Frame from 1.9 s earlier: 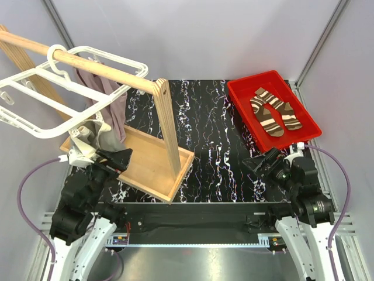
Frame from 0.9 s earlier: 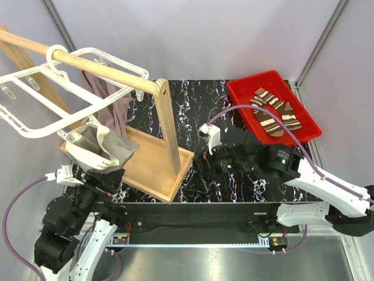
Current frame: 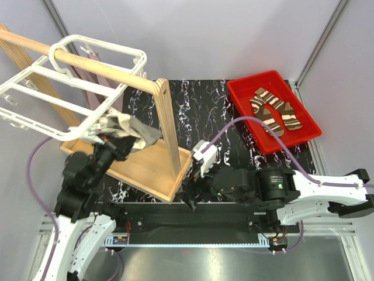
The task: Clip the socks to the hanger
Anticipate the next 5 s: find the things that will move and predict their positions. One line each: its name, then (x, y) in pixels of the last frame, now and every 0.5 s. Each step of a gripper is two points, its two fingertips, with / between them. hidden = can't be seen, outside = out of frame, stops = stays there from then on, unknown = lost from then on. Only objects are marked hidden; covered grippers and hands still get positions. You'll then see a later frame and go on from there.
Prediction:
wooden hanging stand: (99, 114) (99, 113) (99, 113) (99, 113) (99, 113) (100, 113) (100, 112) (101, 112) (102, 112) (112, 118) (117, 119)
white plastic clip hanger: (64, 87) (68, 85) (68, 87) (68, 87) (68, 87) (69, 84) (70, 83) (70, 83) (73, 83) (90, 87) (87, 92)
gray underwear with cream waistband: (124, 131) (135, 124) (127, 130) (123, 134) (119, 132) (128, 128) (130, 126) (131, 125) (133, 124) (149, 125) (144, 139)
mauve cloth garment: (99, 97) (86, 105) (88, 108) (89, 108) (89, 108) (90, 112) (91, 112) (91, 112) (92, 113) (104, 118) (107, 116)
robot's left gripper: (134, 135)/(135, 135) (150, 141)/(163, 141) (136, 156)/(150, 157) (134, 167)/(146, 170) (131, 172)/(140, 175) (79, 169)/(85, 174) (44, 153)/(57, 150) (50, 132)/(64, 127) (61, 122)/(61, 122) (102, 127)/(102, 127) (100, 132)/(100, 132)
robot's right gripper: (176, 193)/(193, 174) (179, 181)/(197, 162) (161, 181)/(179, 161) (116, 163)/(136, 146) (125, 131)/(125, 131) (137, 121)/(137, 121) (137, 125)/(138, 124) (138, 127)/(139, 127) (136, 134)/(142, 128) (147, 168)/(158, 145) (150, 195)/(151, 172)

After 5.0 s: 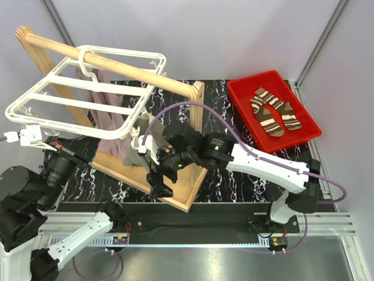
wooden hanging stand: (117, 119) (118, 119) (120, 117) (118, 114) (117, 110) stops
white plastic clip hanger: (87, 92) (93, 91) (91, 87) (94, 85) (94, 81) (101, 81) (101, 81) (97, 81) stops
gray underwear with cream waistband: (143, 140) (151, 148) (141, 136) (158, 130) (150, 116) (165, 109) (164, 113) stops
mauve cloth garment: (107, 116) (116, 118) (111, 115) (114, 117) (110, 114) stops
robot's left gripper: (100, 132)/(100, 132) (100, 135)/(100, 135) (97, 139)/(99, 139) (92, 145)/(103, 144) (73, 165)/(80, 163) (75, 153)/(85, 150) (68, 135)/(78, 135) (69, 135)/(77, 135) (43, 146)/(51, 147) (41, 148)/(51, 149) (42, 149)/(51, 150)
robot's right gripper: (150, 197)/(151, 174) (169, 212)/(158, 186) (178, 179)/(189, 159) (181, 157)/(192, 148) (167, 146)/(171, 143) (159, 154)/(166, 147) (164, 168)/(167, 153) (110, 177)/(111, 160) (78, 146)/(83, 136) (75, 139)/(81, 128) (85, 138)/(94, 123)

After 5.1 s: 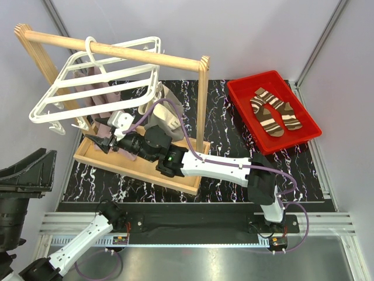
white plastic clip hanger: (96, 81) (97, 81) (97, 81) (97, 81) (96, 81) (96, 81) (98, 80) (105, 82) (112, 81) stops
gray underwear with cream waistband: (162, 114) (163, 113) (164, 112) (164, 112) (164, 112) (162, 114) (163, 114) (168, 113) (173, 107) stops
robot's left gripper: (43, 148)/(52, 150) (49, 147)/(59, 148) (51, 148)/(59, 148) (52, 148)/(60, 148) (53, 148)/(60, 148) (54, 148)/(61, 149) (55, 148)/(62, 149) (82, 145)/(85, 147) (99, 135)/(96, 135) (116, 123)/(114, 121) (118, 117)/(118, 116)
robot's right gripper: (86, 135)/(95, 120) (83, 137)/(90, 123) (81, 134)/(87, 123) (80, 132)/(85, 122) (78, 130)/(84, 118) (75, 131)/(81, 119) (78, 128)/(81, 123) (100, 128)/(103, 124) (114, 130)/(116, 128) (118, 128)/(119, 126) (119, 127)/(120, 125)

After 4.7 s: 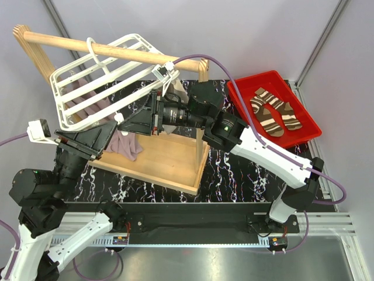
robot's left gripper: (116, 120)/(114, 119) (119, 114)/(119, 113) (122, 113)/(122, 112) (124, 113)/(124, 112) (124, 112)/(124, 112) (122, 112)/(122, 111) (120, 115)/(120, 113) (118, 118)/(118, 116) (115, 121)/(115, 119) (113, 124)/(113, 122) (109, 126)/(110, 125)
robot's right gripper: (118, 127)/(120, 126) (119, 126)/(121, 125) (120, 128)/(121, 126) (124, 135)/(126, 131) (132, 128)/(138, 123) (133, 129)/(140, 122) (156, 126)/(167, 117) (209, 116)/(220, 112) (262, 113)/(273, 116) (277, 106)/(283, 111) (283, 120)/(290, 126)

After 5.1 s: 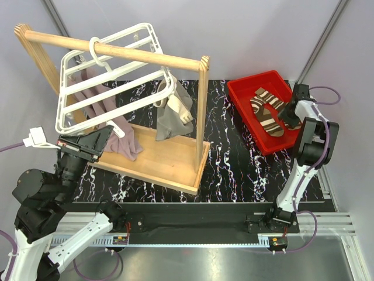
brown striped sock: (280, 108) (280, 108) (278, 110) (278, 123) (279, 128) (279, 126) (277, 124) (276, 123) (268, 129) (222, 172) (176, 166)
robot's left gripper: (109, 126)/(110, 125) (110, 127)/(110, 125) (110, 127)/(111, 126) (110, 127)/(111, 126) (110, 127)/(111, 126) (111, 127)/(112, 126) (111, 127)/(112, 126) (112, 128)/(113, 126) (114, 128)/(115, 127) (117, 127)/(118, 126) (118, 127)/(118, 126)
robot's right gripper: (281, 121)/(288, 126) (278, 98)/(286, 104) (279, 109)/(279, 109) (282, 119)/(282, 119) (278, 119)/(286, 124) (273, 114)/(281, 117) (273, 115)/(275, 116) (279, 110)/(279, 110) (272, 109)/(272, 109) (224, 161)/(224, 161) (163, 170)/(163, 170)

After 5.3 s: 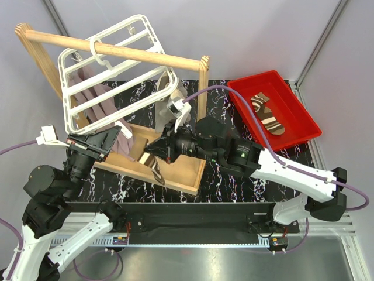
brown striped sock: (151, 162) (148, 161) (147, 160) (146, 161) (145, 159) (144, 156) (144, 155) (144, 154) (146, 153) stops
robot's right gripper: (146, 148)/(146, 148) (142, 144)/(142, 144) (140, 145)/(140, 145) (141, 146)/(141, 146) (140, 141)/(140, 141) (138, 140)/(138, 140) (138, 139)/(138, 139) (139, 139)/(139, 139) (139, 139)/(139, 139) (142, 136)/(142, 136) (150, 129)/(150, 129)

